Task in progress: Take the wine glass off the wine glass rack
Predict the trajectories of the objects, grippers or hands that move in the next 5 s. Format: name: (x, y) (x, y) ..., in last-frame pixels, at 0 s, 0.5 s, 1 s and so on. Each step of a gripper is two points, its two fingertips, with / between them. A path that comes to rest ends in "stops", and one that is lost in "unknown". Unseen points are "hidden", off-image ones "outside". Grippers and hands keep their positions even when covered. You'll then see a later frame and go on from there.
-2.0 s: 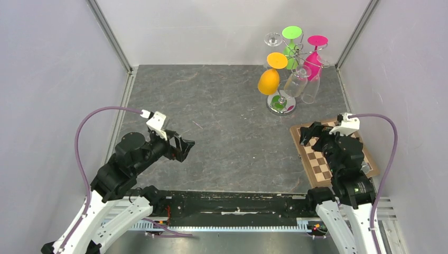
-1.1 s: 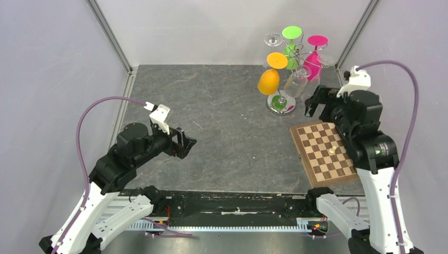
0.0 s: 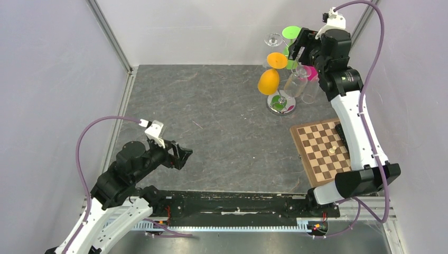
robot's right gripper: (292, 47)/(311, 50) (295, 42)/(309, 48) (291, 42)/(301, 50) (291, 41)/(297, 49) (294, 40)/(299, 48) (294, 40)/(298, 47) (294, 40)/(297, 45) stops

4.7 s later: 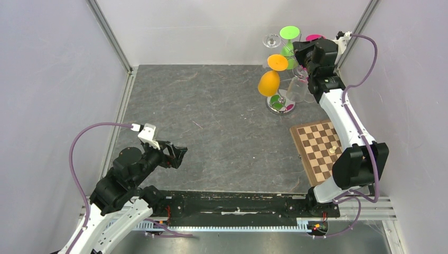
chrome wine glass rack: (290, 74) (288, 74) (284, 73) (277, 72) (267, 72) (257, 74) (252, 74) (249, 82) (245, 96) (244, 105) (245, 106)
slender clear wine glass: (268, 57) (266, 58) (262, 59) (255, 60) (245, 62) (234, 66) (229, 69) (225, 81) (221, 100) (218, 111) (221, 111)
orange wine glass: (271, 77) (270, 78) (268, 79) (263, 80) (256, 81) (249, 85) (246, 88) (245, 99) (245, 117) (246, 127) (247, 128)
green wine glass: (289, 51) (285, 50) (280, 48) (271, 46) (258, 47) (247, 49) (240, 50) (234, 59) (227, 76) (224, 87) (225, 88)
pink wine glass: (311, 59) (308, 58) (303, 55) (294, 52) (282, 49) (271, 49) (265, 48) (259, 54) (252, 69) (249, 78) (249, 79)
wide clear wine glass: (298, 86) (297, 84) (294, 82) (290, 79) (283, 78) (277, 81) (275, 82) (275, 91) (274, 105) (275, 113) (276, 114)
tall clear wine glass: (314, 81) (313, 80) (310, 77) (304, 73) (300, 70) hidden hidden hidden hidden hidden hidden
robot's right gripper: (296, 42)/(297, 44) (294, 42)/(295, 43) (290, 41)/(291, 43) (283, 40)/(284, 41) (273, 39)/(273, 40) (261, 41)/(262, 42) (256, 42)/(257, 42) (251, 48)/(252, 49) (247, 68)/(248, 68) (246, 78)/(247, 79) (247, 81)/(248, 81)

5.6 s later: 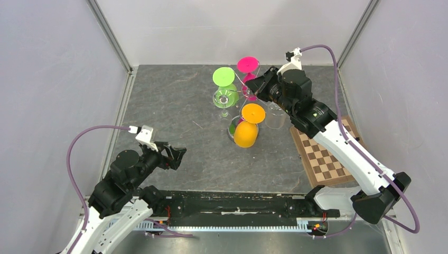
wide clear wine glass: (276, 114) (274, 112) (272, 108) stops
robot's left gripper: (169, 143)/(185, 148) (169, 143)/(185, 148) (170, 143)/(186, 148) (170, 143)/(186, 148) (170, 143)/(187, 148) (172, 143)/(189, 147) (176, 128)/(193, 131) (191, 118)/(205, 116) (204, 112)/(211, 105) (213, 107)/(216, 101) (213, 102)/(215, 96)
robot's right gripper: (248, 81)/(249, 81) (247, 80)/(249, 81) (243, 76)/(247, 78) (242, 53)/(247, 56) (249, 53)/(258, 55) (278, 61)/(296, 59) (276, 86)/(297, 80) (277, 97)/(297, 91) (286, 101)/(307, 96) (293, 102)/(313, 98) (296, 102)/(316, 98)

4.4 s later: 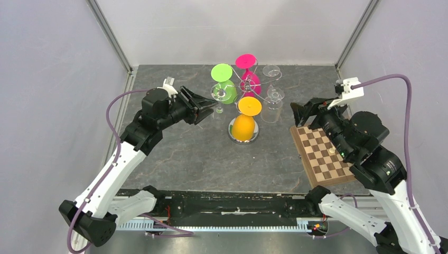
robot's left gripper: (213, 109)/(216, 102) (212, 103)/(215, 96) (214, 97)/(216, 92) (216, 94)/(217, 90) (217, 92)/(218, 89) (218, 92)/(219, 90) (219, 90)/(219, 90) (216, 91)/(216, 91) (210, 88)/(210, 88) (216, 82)/(216, 82) (225, 86)/(225, 86)

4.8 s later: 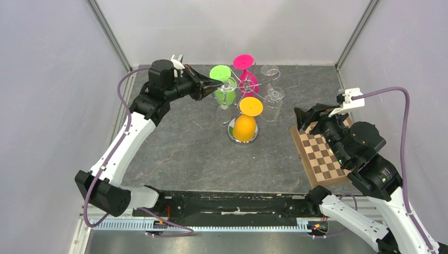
slender clear wine glass: (224, 105) (221, 112) (218, 119) (219, 134) (226, 160) (232, 180) (231, 163) (231, 155) stops
robot's left gripper: (222, 84)/(222, 84) (223, 88)/(223, 88) (217, 103)/(217, 103) (208, 132)/(208, 132) (215, 156)/(215, 156) (235, 180)/(235, 180) (249, 184)/(249, 184) (249, 187)/(249, 187) (249, 189)/(249, 189) (249, 190)/(249, 190) (247, 187)/(254, 204)
robot's right gripper: (296, 106)/(315, 103) (293, 108)/(312, 104) (284, 114)/(304, 107) (261, 139)/(273, 129) (254, 151)/(265, 145) (253, 160)/(262, 155) (247, 168)/(254, 163) (238, 180)/(244, 174) (236, 180)/(239, 177) (236, 178)/(236, 178) (241, 180)/(241, 180)

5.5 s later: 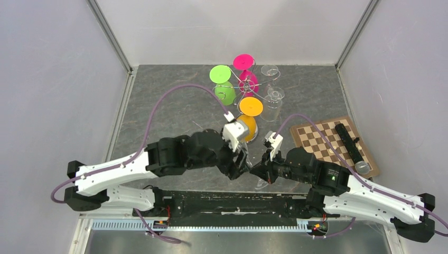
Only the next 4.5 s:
slender clear wine glass: (249, 163) (244, 155) (240, 151) (237, 148) (235, 147) (234, 147) (232, 150) (217, 140) (199, 126) (180, 113)
robot's left gripper: (239, 155)/(249, 167) (214, 132)/(226, 136) (206, 135)/(215, 133) (210, 141)/(216, 139) (213, 142)/(215, 142) (214, 142)/(214, 142) (211, 143)/(211, 143) (200, 134)/(200, 134) (178, 118)/(178, 118) (166, 103)/(166, 103)
robot's right gripper: (250, 169)/(251, 169) (253, 165)/(253, 165) (255, 163)/(255, 163) (253, 158)/(253, 157) (252, 156)/(252, 155) (251, 155)/(251, 155) (249, 155)/(252, 148) (255, 150)/(260, 141) (263, 145)/(271, 136) (265, 145)/(274, 136)

